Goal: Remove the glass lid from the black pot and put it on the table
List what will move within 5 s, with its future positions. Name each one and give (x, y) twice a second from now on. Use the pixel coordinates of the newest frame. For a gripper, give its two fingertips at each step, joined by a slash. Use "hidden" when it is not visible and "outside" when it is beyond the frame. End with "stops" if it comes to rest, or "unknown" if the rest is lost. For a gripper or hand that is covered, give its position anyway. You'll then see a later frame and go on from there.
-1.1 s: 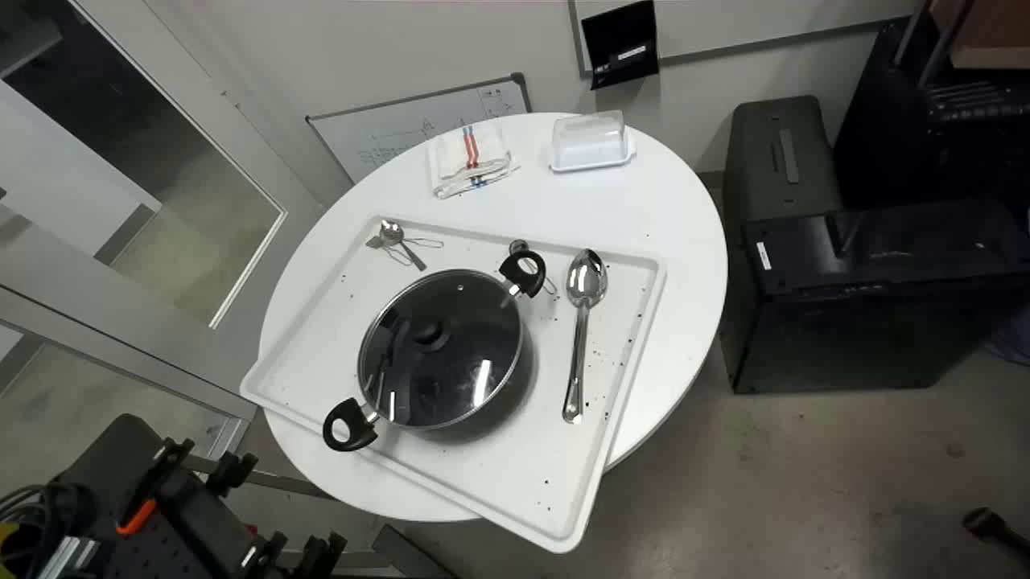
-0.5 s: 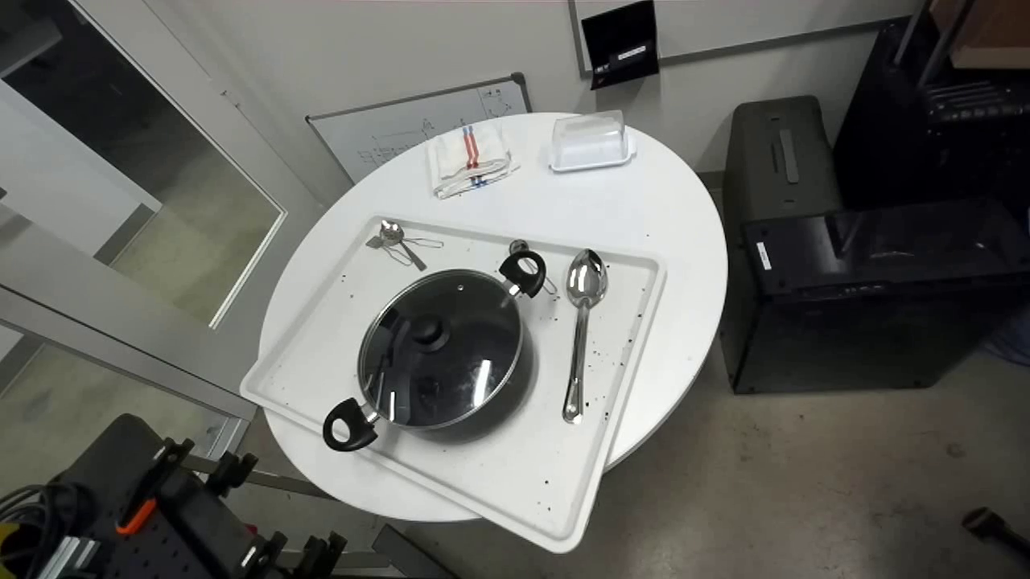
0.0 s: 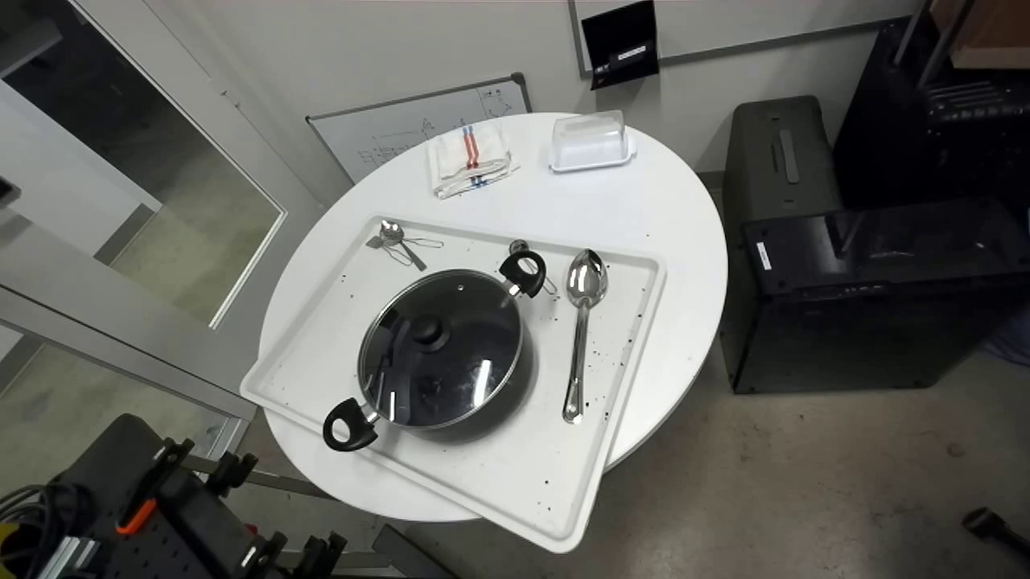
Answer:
glass lid with black knob: (439, 347) (439, 347) (439, 347) (439, 347) (439, 347) (439, 347) (439, 347) (439, 346) (432, 340) (401, 312) (362, 299)
gripper: (14, 198)/outside (149, 247)/(105, 238) (260, 298)/(217, 278) (337, 333)/(297, 304) (397, 340)/(358, 308) (434, 347)/(396, 315) (446, 347)/(413, 320) (444, 339)/(424, 323) (438, 334)/(418, 318) (404, 300)/(381, 287) (364, 284)/(341, 275)

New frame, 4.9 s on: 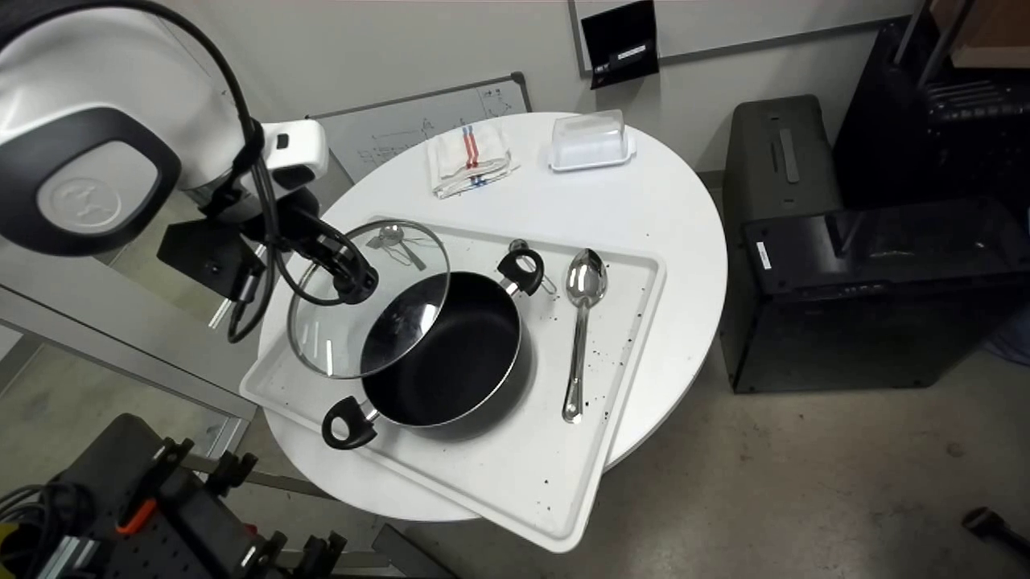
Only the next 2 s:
glass lid with black knob: (369, 299) (319, 297) (301, 310) (321, 319) (341, 328)
gripper: (371, 286)/(348, 277) (319, 280)/(296, 278) (304, 292)/(281, 294) (333, 310)/(311, 312) (354, 322)/(333, 323)

